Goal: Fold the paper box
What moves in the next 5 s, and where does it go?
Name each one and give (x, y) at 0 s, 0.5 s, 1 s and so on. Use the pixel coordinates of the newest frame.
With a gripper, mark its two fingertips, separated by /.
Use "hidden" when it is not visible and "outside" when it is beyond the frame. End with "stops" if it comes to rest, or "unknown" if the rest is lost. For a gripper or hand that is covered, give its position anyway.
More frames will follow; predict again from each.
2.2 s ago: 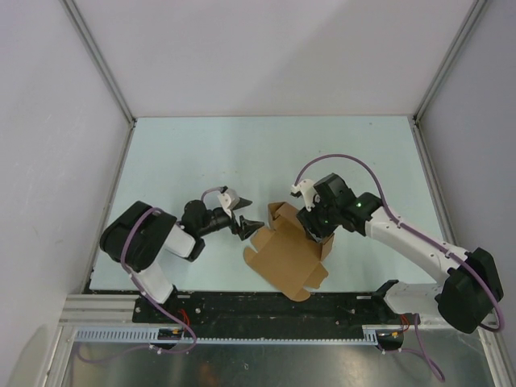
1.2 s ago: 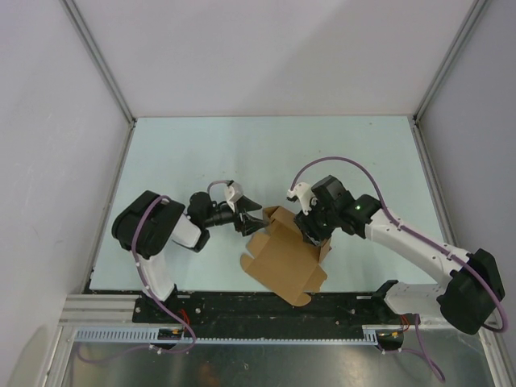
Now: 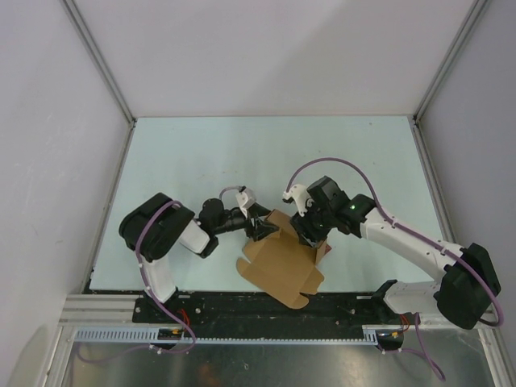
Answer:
robot's left gripper: (272, 213)/(279, 227) (271, 218)/(278, 228) (273, 220)/(276, 224) (271, 220)/(274, 224) (268, 217)/(275, 225) (267, 220)/(270, 223) (267, 221)/(270, 225) (267, 221)/(267, 221) (267, 220)/(269, 223) (269, 224)/(271, 226) (262, 228)/(269, 236)
robot's right gripper: (301, 242)/(309, 231) (298, 243)/(306, 232) (296, 243)/(303, 232) (295, 244)/(302, 233) (294, 244)/(302, 233) (294, 245)/(302, 234) (294, 245)/(302, 234) (294, 245)/(302, 235) (293, 246)/(301, 235) (286, 247)/(298, 231) (282, 234)/(295, 218)

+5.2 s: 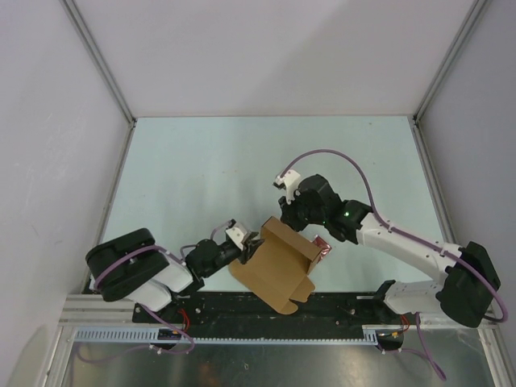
brown cardboard box: (278, 262) (278, 262) (278, 263) (277, 262) (277, 262) (277, 263) (276, 264) (276, 261) (277, 259) (279, 247) (263, 217)
robot's left gripper: (260, 233)/(264, 239) (263, 238)/(263, 238) (261, 239)/(261, 239) (262, 234)/(262, 234) (261, 234)/(261, 234) (253, 223)/(253, 223) (242, 227)/(244, 228) (235, 226)/(237, 227) (234, 227)/(236, 228) (233, 212)/(235, 213) (223, 198)/(224, 199)
robot's right gripper: (281, 219)/(283, 218) (274, 227)/(274, 227) (273, 230)/(273, 230) (273, 231)/(273, 231) (271, 232)/(274, 229) (280, 236)/(293, 221) (279, 244)/(289, 229) (282, 240)/(287, 232) (289, 231)/(290, 229) (297, 215)/(297, 215) (294, 202)/(294, 202)

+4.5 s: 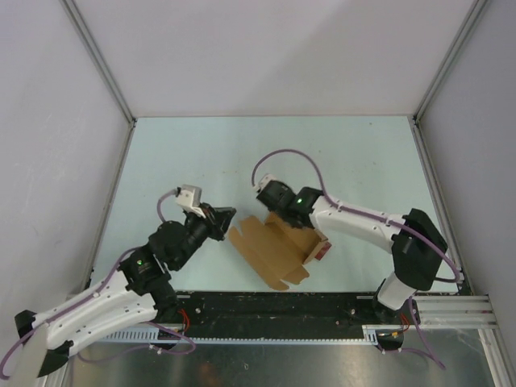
brown cardboard box: (279, 246) (262, 214) (260, 217) (259, 224) (259, 225) (259, 225) (259, 226) (259, 226) (258, 226) (259, 219) (269, 210)
robot's left gripper: (232, 208)/(234, 209) (222, 199)/(223, 199) (216, 202)/(216, 202) (214, 204)/(214, 204) (214, 205)/(214, 205) (212, 205)/(212, 205) (210, 205)/(216, 206) (208, 204)/(216, 205) (205, 203)/(214, 204) (203, 202)/(212, 203) (201, 202)/(211, 202)
robot's right gripper: (298, 214)/(298, 214) (292, 202)/(292, 202) (279, 224)/(279, 224) (281, 238)/(285, 242) (281, 229)/(293, 239) (312, 208)/(328, 209) (289, 218)/(302, 210) (283, 215)/(292, 208) (279, 217)/(284, 213) (287, 215)/(287, 215) (297, 216)/(297, 216)

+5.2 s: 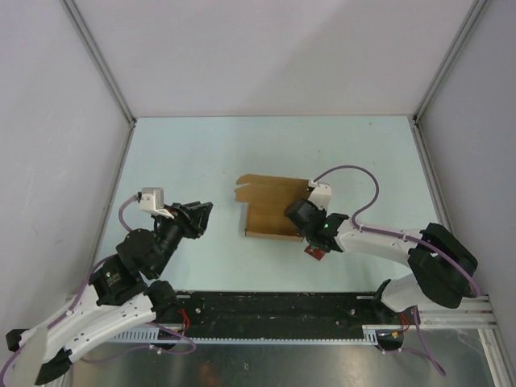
small red packet: (318, 248) (318, 248) (318, 248) (316, 247) (315, 246) (323, 243) (314, 236) (286, 224) (274, 221) (272, 227) (272, 227)
robot's left gripper: (201, 202)/(212, 202) (202, 203)/(212, 204) (200, 205)/(217, 206) (200, 205)/(217, 206) (200, 205)/(218, 206) (201, 206)/(219, 206) (201, 205)/(219, 206) (201, 206)/(219, 206) (200, 207)/(218, 207) (199, 202)/(220, 203) (197, 171)/(219, 173)
robot's right gripper: (304, 223)/(305, 223) (306, 218)/(320, 222) (327, 240)/(341, 251) (321, 246)/(330, 256) (319, 246)/(321, 249) (331, 248)/(331, 248) (319, 233)/(319, 233) (289, 220)/(289, 220) (277, 210)/(285, 210) (294, 208)/(308, 207) (313, 190)/(334, 185)

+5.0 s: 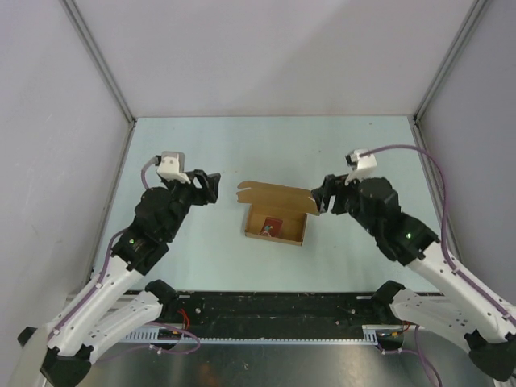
robot's left gripper: (197, 172)/(219, 174) (202, 171)/(223, 176) (201, 173)/(222, 178) (200, 173)/(222, 178) (192, 172)/(213, 174) (207, 176)/(216, 173) (223, 175)/(223, 175) (234, 190)/(234, 190) (239, 204)/(239, 204) (238, 203)/(238, 203) (209, 174)/(223, 168)
robot's right gripper: (313, 191)/(334, 187) (298, 203)/(313, 189) (295, 194)/(307, 178) (294, 187)/(304, 170) (299, 181)/(313, 168) (331, 176)/(337, 177) (325, 191)/(325, 191) (317, 204)/(317, 204) (315, 209)/(315, 209) (316, 206)/(321, 207) (326, 181)/(341, 186)

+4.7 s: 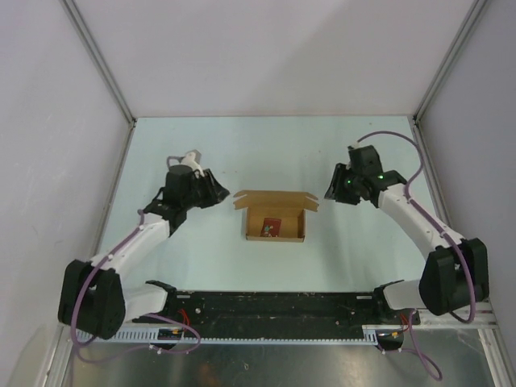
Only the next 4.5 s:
robot's left gripper: (221, 195)/(228, 193) (218, 149)/(235, 143) (237, 186)/(255, 183) (235, 202)/(254, 199) (239, 204)/(259, 202) (242, 208)/(261, 206) (244, 208)/(263, 205) (224, 201)/(245, 197) (220, 204)/(222, 203) (226, 219)/(226, 219)
robot's right gripper: (326, 196)/(336, 199) (314, 166)/(330, 173) (301, 186)/(321, 193) (301, 193)/(322, 200) (296, 200)/(317, 207) (292, 202)/(312, 210) (287, 199)/(306, 209) (313, 198)/(334, 206) (339, 209)/(340, 209) (330, 221)/(330, 221)

